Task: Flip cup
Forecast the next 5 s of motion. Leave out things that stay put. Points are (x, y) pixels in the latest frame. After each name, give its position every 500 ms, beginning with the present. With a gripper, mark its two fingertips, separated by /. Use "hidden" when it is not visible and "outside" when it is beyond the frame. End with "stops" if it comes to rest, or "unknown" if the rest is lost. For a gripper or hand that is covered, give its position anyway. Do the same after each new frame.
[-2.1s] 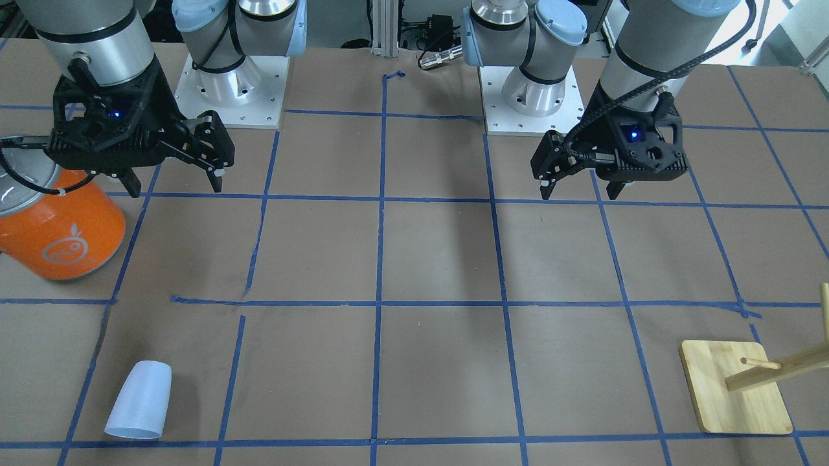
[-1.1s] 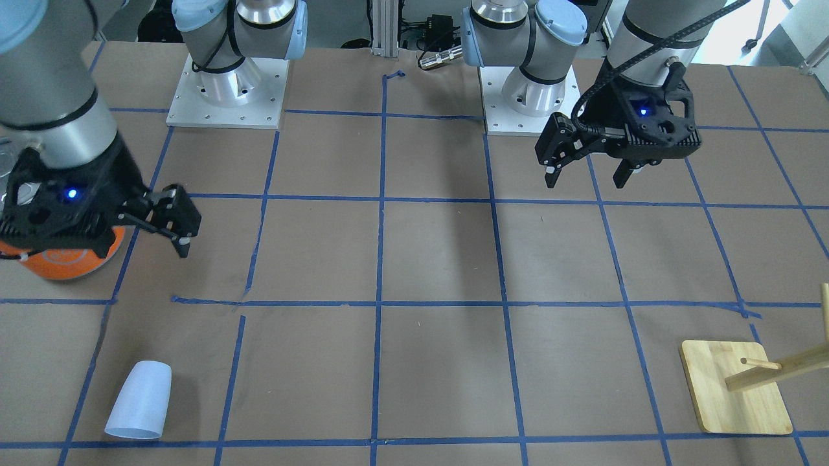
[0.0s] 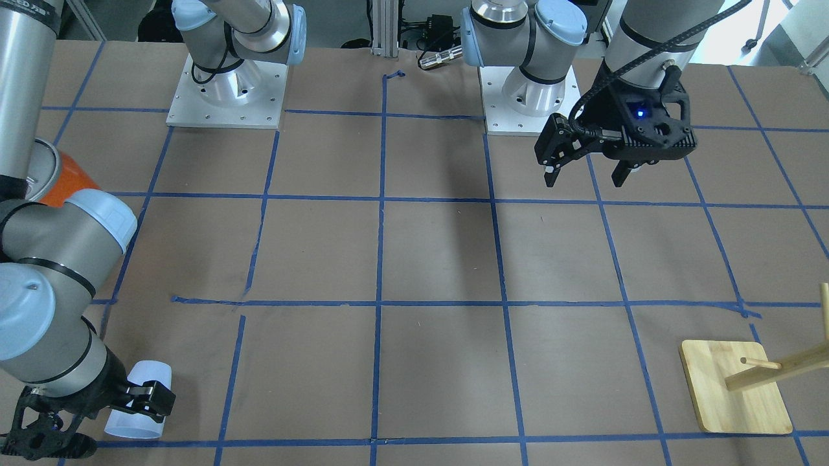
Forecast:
light blue cup: (140, 400) (140, 400) (140, 400) (142, 397) (146, 390) (191, 380) (265, 369) (340, 358) (389, 331) (405, 320) (410, 317)
robot's left gripper: (612, 184)/(550, 184) (611, 184)/(549, 185) (613, 184)/(551, 185) (618, 183)/(556, 186) (618, 184)/(556, 186) (617, 183)/(556, 185) (631, 185)/(569, 189) (668, 186)/(605, 191) (672, 184)/(610, 189) (669, 182)/(607, 186) (668, 179)/(606, 183)
robot's right gripper: (159, 415)/(98, 412) (152, 420)/(95, 415) (161, 422)/(105, 419) (166, 428)/(110, 427) (168, 425)/(120, 424) (175, 412)/(126, 414) (247, 394)/(193, 409) (366, 352)/(323, 381) (426, 316)/(409, 353) (435, 302)/(433, 339) (438, 298)/(437, 334)

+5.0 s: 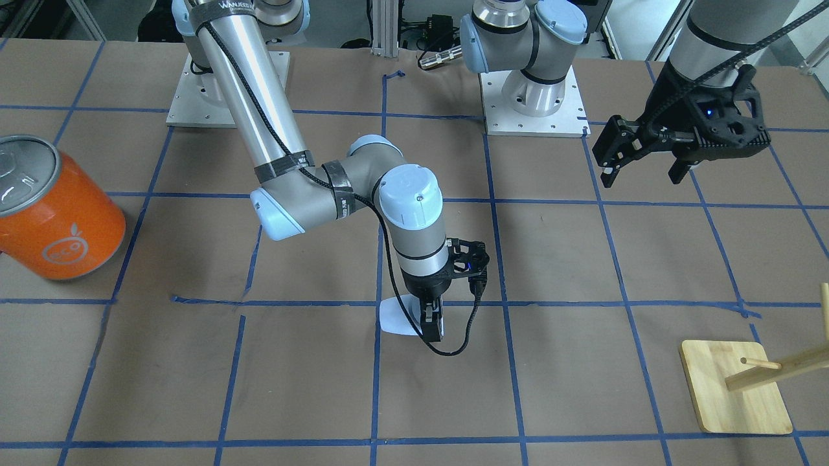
light blue cup: (409, 317) (413, 320) (415, 322) (415, 324) (416, 325) (416, 325) (416, 325) (416, 325) (416, 325) (420, 326) (441, 332)
robot's left gripper: (668, 179)/(606, 183) (668, 176)/(606, 181) (665, 176)/(605, 181) (652, 176)/(594, 180) (610, 219)/(558, 219) (546, 274)/(501, 274) (479, 298)/(438, 301) (459, 312)/(419, 315) (446, 319)/(407, 321) (430, 325)/(410, 326) (439, 345)/(431, 346)
robot's right gripper: (438, 298)/(437, 334) (438, 299)/(436, 334) (437, 295)/(435, 336) (433, 287)/(428, 330) (383, 267)/(364, 315) (306, 243)/(260, 289) (271, 233)/(201, 263) (218, 176)/(141, 195) (205, 159)/(129, 163) (207, 153)/(133, 152) (208, 156)/(134, 154)

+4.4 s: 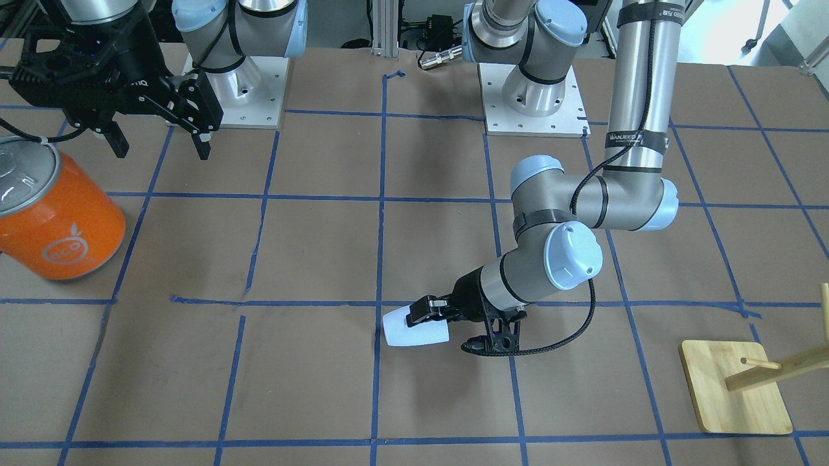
light blue cup: (416, 325) (438, 331) (460, 336) (508, 350) (563, 370) (594, 387) (600, 383) (598, 373) (597, 364) stops
robot's left gripper: (430, 324)/(409, 325) (434, 342)/(424, 344) (465, 351)/(459, 352) (501, 360)/(499, 361) (562, 374)/(559, 374) (585, 391)/(582, 390) (585, 375)/(582, 375) (588, 369)/(585, 369) (593, 369)/(580, 368) (625, 342)/(566, 339) (658, 259)/(592, 262)

